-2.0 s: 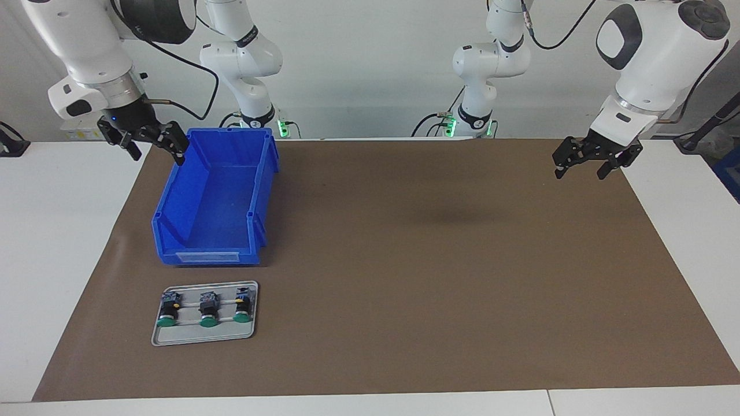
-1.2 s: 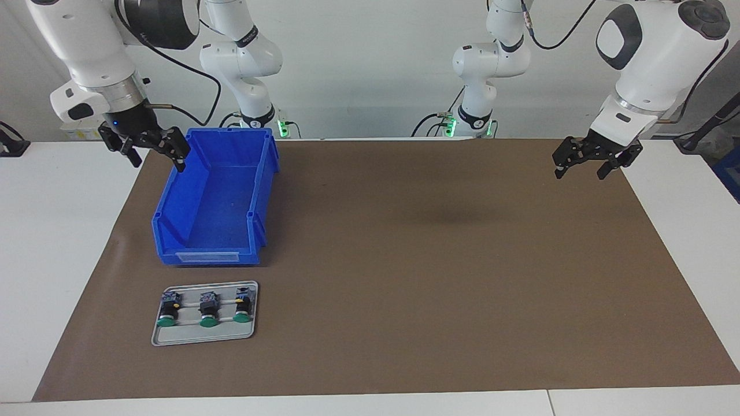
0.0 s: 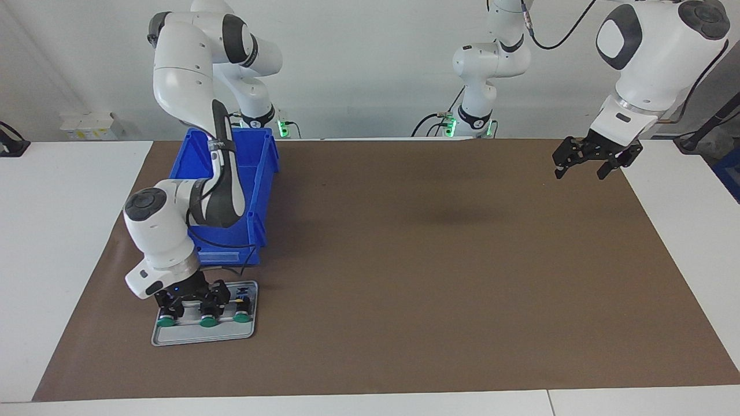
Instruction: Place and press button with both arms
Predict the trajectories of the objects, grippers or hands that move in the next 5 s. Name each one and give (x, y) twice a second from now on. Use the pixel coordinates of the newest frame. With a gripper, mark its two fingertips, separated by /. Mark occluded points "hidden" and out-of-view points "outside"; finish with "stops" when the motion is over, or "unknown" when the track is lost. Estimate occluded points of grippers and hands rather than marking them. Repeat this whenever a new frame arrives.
green push button: (208, 309) (208, 309) (208, 309) (199, 304) (189, 299) (251, 277) (337, 248) (403, 241) (431, 232) stops
robot's left gripper: (561, 175)/(601, 175) (561, 175)/(601, 175) (561, 175)/(601, 175) (561, 175)/(601, 175) (561, 175)/(601, 175) (561, 175)/(601, 175) (561, 175)/(600, 175) (557, 174)/(597, 175) (546, 174)/(586, 179) (535, 177)/(574, 192) (526, 174)/(559, 195)
robot's right gripper: (182, 314)/(219, 312) (189, 311)/(223, 308) (194, 308)/(218, 305) (195, 308)/(211, 306) (190, 285)/(203, 291) (250, 264)/(256, 277) (346, 238)/(349, 251) (409, 234)/(411, 246) (437, 226)/(439, 236) (437, 229)/(439, 239) (439, 225)/(445, 242)

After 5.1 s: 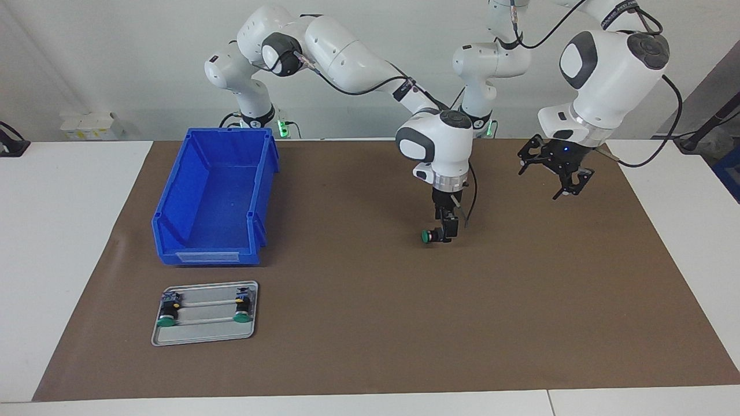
robot's left gripper: (524, 174)/(556, 196) (491, 187)/(516, 211) (458, 203)/(477, 227) (438, 217)/(455, 241) (426, 225)/(442, 248) (424, 225)/(440, 248) (421, 228)/(435, 250) (423, 233)/(431, 247) (424, 236)/(430, 246) stops
robot's right gripper: (439, 221)/(447, 242) (399, 223)/(418, 244) (266, 238)/(297, 254) (167, 216)/(206, 224) (151, 155)/(191, 162) (155, 148)/(196, 154) (144, 150)/(187, 151) (144, 150)/(187, 152) (147, 151)/(189, 153) (148, 151)/(190, 153) (152, 150)/(195, 151)

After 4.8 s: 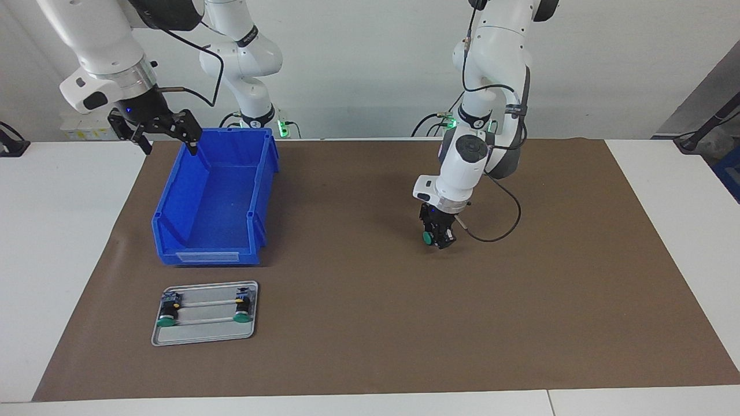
green push button: (436, 237) (438, 239) (451, 238) (474, 237) (499, 234) (520, 233) (525, 233) (515, 233) (493, 231) (484, 230) (473, 224)
robot's left gripper: (427, 237)/(432, 245) (431, 239)/(436, 247) (443, 237)/(450, 246) (464, 234)/(472, 243) (476, 232)/(484, 241) (508, 229)/(518, 238) (517, 230)/(525, 240) (504, 233)/(513, 242) (482, 229)/(490, 238) (473, 229)/(481, 238) (461, 222)/(467, 232)

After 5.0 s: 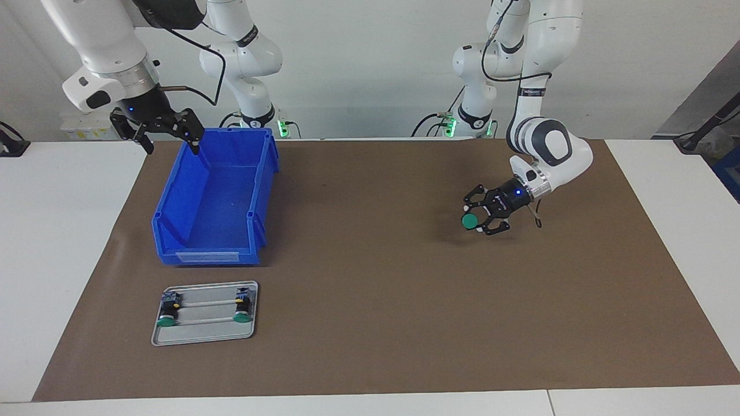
green push button: (472, 223) (466, 219) (454, 218) (430, 226) (410, 232) stops
robot's left gripper: (461, 222)/(467, 231) (456, 218)/(461, 228) (450, 213)/(455, 223) (436, 226)/(440, 236) (393, 227)/(397, 237) (392, 228)/(395, 238) (399, 229)/(402, 239) (398, 228)/(401, 239) (398, 223)/(404, 243) (400, 218)/(407, 246) (399, 213)/(405, 242)

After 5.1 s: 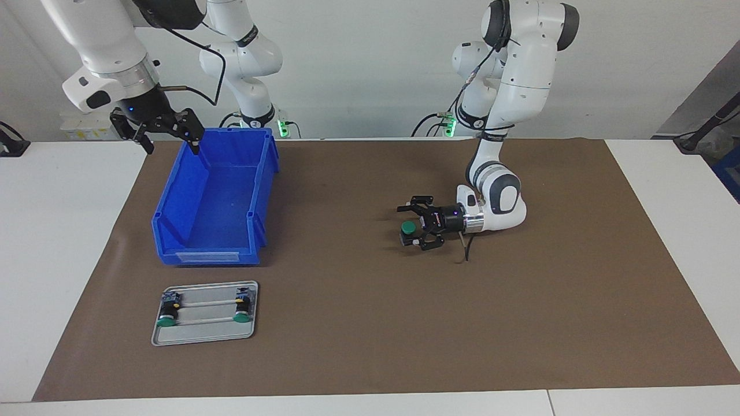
robot's left gripper: (398, 212)/(405, 241) (405, 209)/(410, 243) (430, 208)/(435, 249) (450, 209)/(455, 252) (452, 209)/(464, 248) (449, 214)/(474, 242) (423, 210)/(459, 227) (459, 224)/(498, 237) (422, 213)/(460, 222) (421, 203)/(453, 206) (420, 210)/(430, 211)

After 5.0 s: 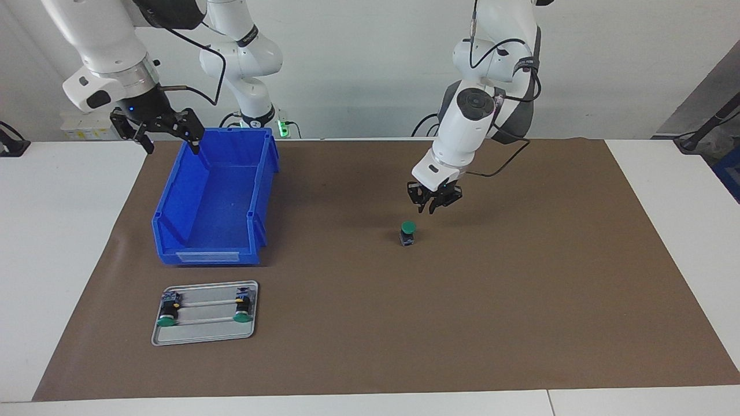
robot's left gripper: (420, 211)/(430, 212) (418, 214)/(424, 214) (407, 217)/(413, 218) (403, 222)/(409, 223) (405, 224)/(408, 225) (406, 225)/(407, 226) (405, 227)/(406, 227) (405, 227)/(406, 227) (407, 226)/(410, 226) (450, 219)/(454, 220) (517, 200)/(521, 201)

